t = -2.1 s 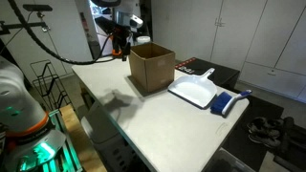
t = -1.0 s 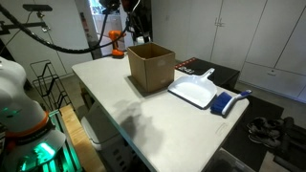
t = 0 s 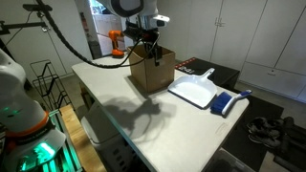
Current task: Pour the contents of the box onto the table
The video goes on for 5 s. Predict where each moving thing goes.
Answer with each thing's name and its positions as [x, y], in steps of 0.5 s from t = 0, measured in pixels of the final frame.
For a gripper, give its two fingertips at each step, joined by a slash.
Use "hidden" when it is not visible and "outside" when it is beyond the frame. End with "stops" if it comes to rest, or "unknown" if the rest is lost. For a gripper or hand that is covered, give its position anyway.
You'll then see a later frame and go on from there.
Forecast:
brown cardboard box: [152, 66] [152, 67] [148, 60] [144, 53] [141, 46] [141, 43] [144, 39] [149, 27] [149, 9] [149, 0] [147, 0]
gripper: [157, 66]/[151, 62] [155, 66]/[154, 65] [151, 63]/[151, 63] [146, 47]/[145, 47] [142, 24]/[142, 24] [140, 18]/[140, 19] [140, 2]/[139, 3] outside outside outside outside

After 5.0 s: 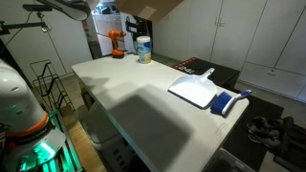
brown cardboard box: [147, 0] [145, 0] [145, 0] [141, 0] [140, 0] [138, 0] [137, 5] [134, 23] [125, 34] [122, 34] [122, 35]
black work glove: hidden [135, 82] [140, 87] stops
gripper: outside outside outside outside outside outside outside outside outside [128, 2]/[127, 3] [128, 3]/[127, 4]

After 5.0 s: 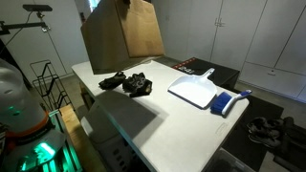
brown cardboard box: [122, 35] [128, 37] [138, 39] [145, 42] [149, 45] [152, 49] [154, 52] [157, 56] [158, 61] [157, 64] [156, 64]
gripper: [128, 3]/[127, 4] [138, 15]/[137, 15] [154, 21]/[153, 21] [158, 31]/[157, 31] [161, 39]/[160, 39] [164, 43]/[163, 43] [166, 48]/[166, 47] [168, 51]/[168, 51] [170, 56]/[169, 55] [173, 54]/[168, 52] [163, 23]/[150, 21]

